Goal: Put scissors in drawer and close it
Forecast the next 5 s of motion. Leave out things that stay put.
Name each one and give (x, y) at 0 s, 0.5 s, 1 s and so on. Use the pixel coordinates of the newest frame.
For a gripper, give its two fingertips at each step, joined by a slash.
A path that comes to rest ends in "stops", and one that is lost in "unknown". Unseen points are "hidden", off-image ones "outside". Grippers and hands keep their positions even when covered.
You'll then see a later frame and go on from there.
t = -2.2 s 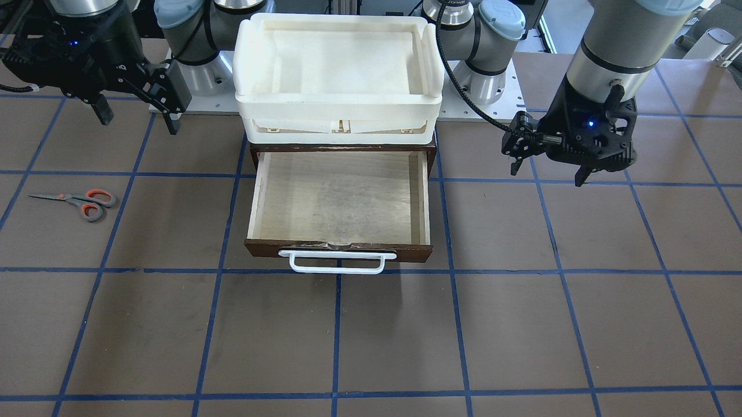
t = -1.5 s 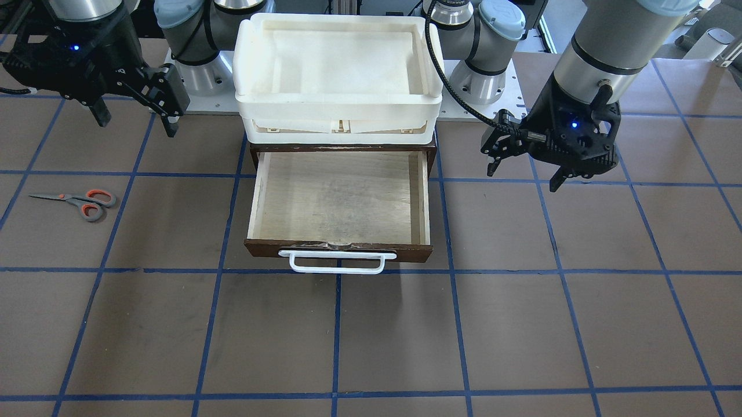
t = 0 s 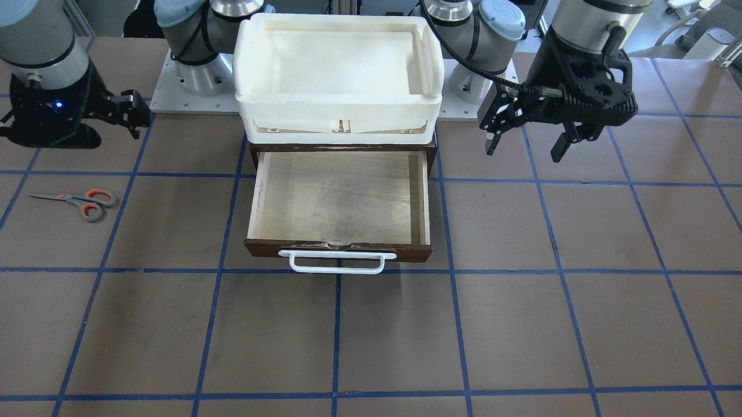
robot's left gripper: (553, 153)/(492, 149) (587, 123)/(517, 122) (574, 142)/(509, 137) (566, 154)/(503, 149) (569, 142)/(505, 137) (574, 126)/(507, 121) (579, 123)/(512, 118) (570, 145)/(507, 140) (566, 155)/(504, 149) stops
robot's right gripper: (142, 133)/(83, 134) (110, 144)/(59, 161) (68, 141)/(27, 170) (61, 140)/(29, 170) (82, 150)/(54, 181) (90, 166)/(67, 196) (93, 171)/(73, 199) (93, 173)/(76, 202) (95, 176)/(81, 202) stops

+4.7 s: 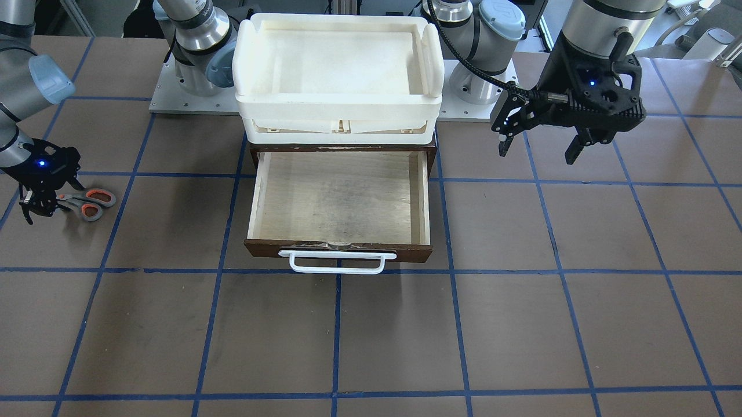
scissors with orange-grey handles: (77, 203) (77, 203) (77, 203) (74, 204) (69, 205) (56, 202) (37, 194) (83, 189) (165, 186) (247, 183) (309, 191)
robot's right gripper: (95, 179)/(84, 200) (94, 179)/(83, 199) (94, 180)/(85, 198) (93, 183)/(86, 196) (89, 185)/(82, 197) (71, 189)/(65, 200) (40, 182)/(32, 195) (61, 177)/(53, 192) (151, 168)/(144, 184) (240, 163)/(234, 178) (314, 179)/(310, 194)

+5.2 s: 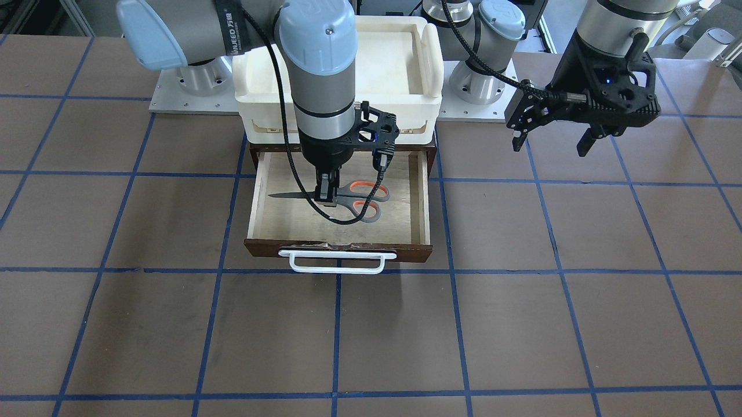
scissors with orange-grey handles: (334, 199) (339, 203) (344, 207) (348, 211) (348, 218) stops
robot's left gripper: (579, 147)/(519, 144) (581, 146)/(520, 144) (580, 146)/(520, 143) (581, 145)/(521, 143) (581, 146)/(521, 143) (580, 145)/(520, 143) (580, 148)/(520, 145) (584, 149)/(523, 147) (590, 149)/(530, 148) (583, 150)/(524, 148) (564, 170)/(506, 165)
robot's right gripper: (335, 184)/(333, 198) (349, 198)/(348, 213) (350, 193)/(349, 207) (352, 191)/(351, 204) (352, 176)/(350, 214) (352, 174)/(349, 215) (313, 170)/(299, 212) (245, 137)/(206, 175) (234, 123)/(172, 139) (232, 126)/(169, 129) (232, 128)/(170, 127)

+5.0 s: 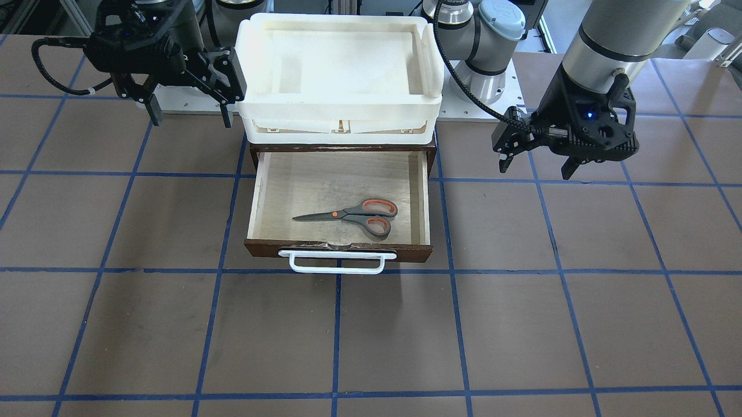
robot's left gripper: (565, 168)/(507, 164) (536, 203)/(479, 199) (463, 257)/(408, 255) (418, 270)/(367, 269) (405, 283)/(355, 283) (401, 293)/(354, 294) (399, 293)/(354, 293) (399, 284)/(353, 284) (400, 275)/(354, 275) (400, 269)/(354, 269) (401, 262)/(355, 262)

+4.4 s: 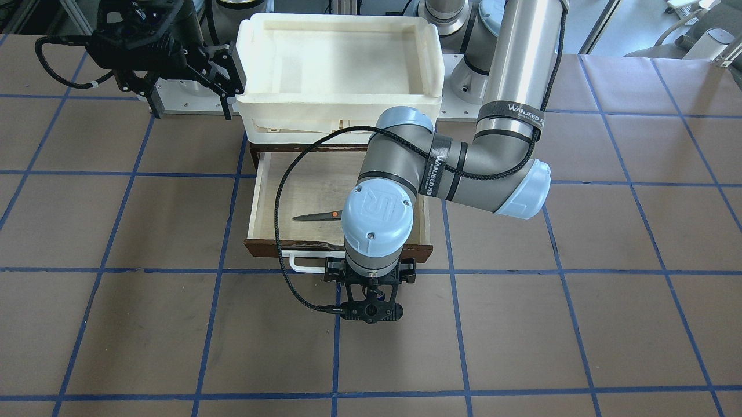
scissors with orange-grey handles: (348, 218) (349, 214) (350, 209) (350, 209) (350, 209) (350, 208) (350, 206) (351, 201) (351, 195) (352, 189) (352, 181)
wooden drawer with white handle: (339, 209) (341, 204) (343, 200) (343, 199) (343, 199) (343, 199) (343, 197) (345, 191) (346, 185) (346, 178) (347, 170)
robot's left gripper: (399, 270)/(354, 270) (401, 264)/(355, 264) (403, 257)/(357, 258) (405, 257)/(357, 258) (405, 267)/(358, 267) (403, 262)/(358, 262) (403, 256)/(358, 256) (404, 251)/(359, 251) (407, 241)/(361, 241) (409, 234)/(364, 234) (411, 223)/(366, 223)

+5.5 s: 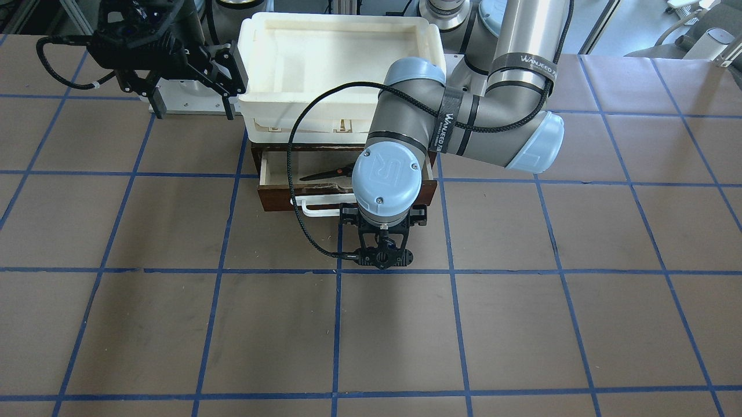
wooden drawer with white handle: (347, 161) (345, 153) (344, 144) (343, 138) (343, 133) stops
robot's left gripper: (412, 211)/(368, 211) (413, 201)/(369, 201) (409, 192)/(366, 192) (407, 182)/(364, 181) (408, 176)/(366, 176) (409, 175)/(366, 175) (420, 190)/(375, 191) (479, 199)/(427, 200) (555, 179)/(495, 182) (574, 129)/(509, 133) (570, 134)/(504, 136)

